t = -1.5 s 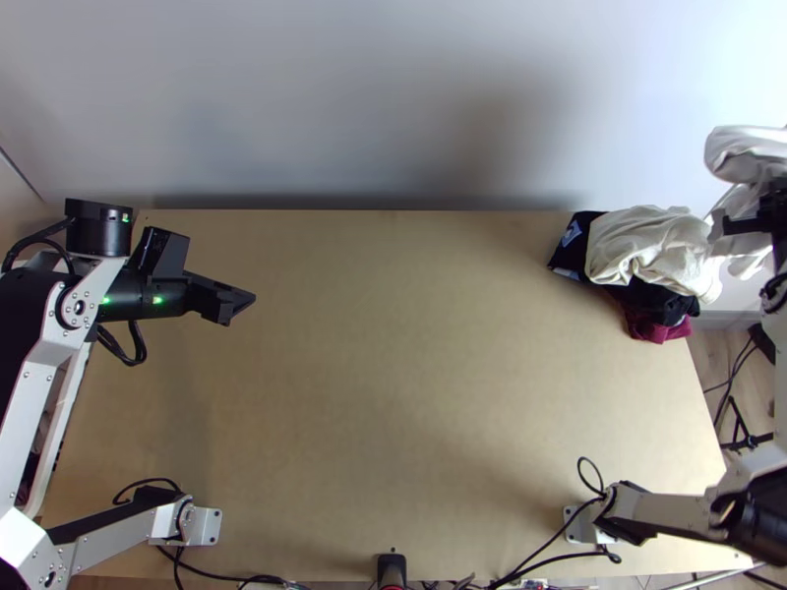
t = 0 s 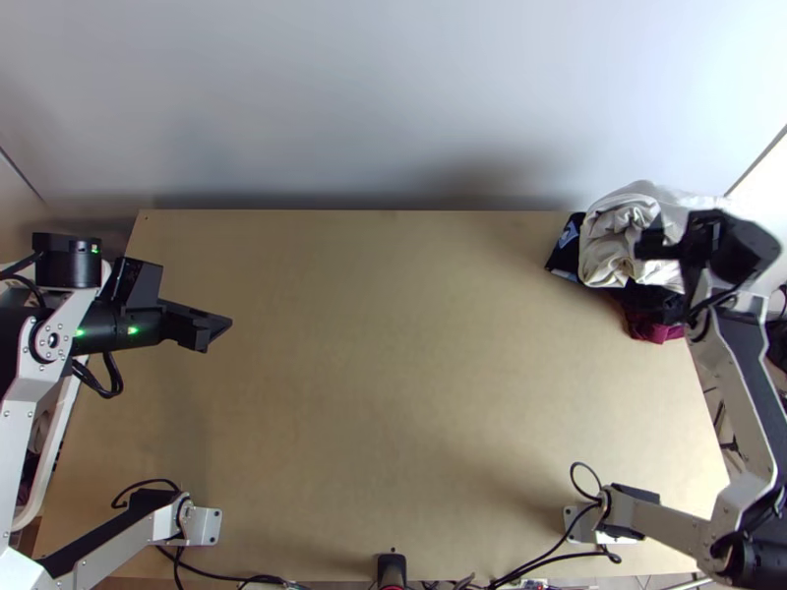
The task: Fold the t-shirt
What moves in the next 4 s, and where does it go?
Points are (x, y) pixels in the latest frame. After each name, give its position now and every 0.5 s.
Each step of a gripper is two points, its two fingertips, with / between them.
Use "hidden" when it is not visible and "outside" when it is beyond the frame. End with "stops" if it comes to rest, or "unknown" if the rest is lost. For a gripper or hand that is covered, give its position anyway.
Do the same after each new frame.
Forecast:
white t-shirt: (680, 229) (678, 240) (675, 251) (674, 256) (671, 248) stops
robot's left gripper: (195, 314)/(232, 325) (195, 323)/(233, 333) (193, 328)/(231, 338) (195, 324)/(234, 335) (178, 308)/(222, 318) (137, 323)/(189, 328) (145, 368)/(195, 372) (136, 373)/(187, 373) (141, 381)/(190, 379)
robot's right gripper: (655, 212)/(714, 207) (645, 161)/(700, 161) (611, 247)/(654, 250) (617, 259)/(661, 263) (621, 181)/(676, 181) (564, 243)/(617, 239) (554, 321)/(606, 315) (569, 354)/(622, 351) (576, 358)/(628, 356)

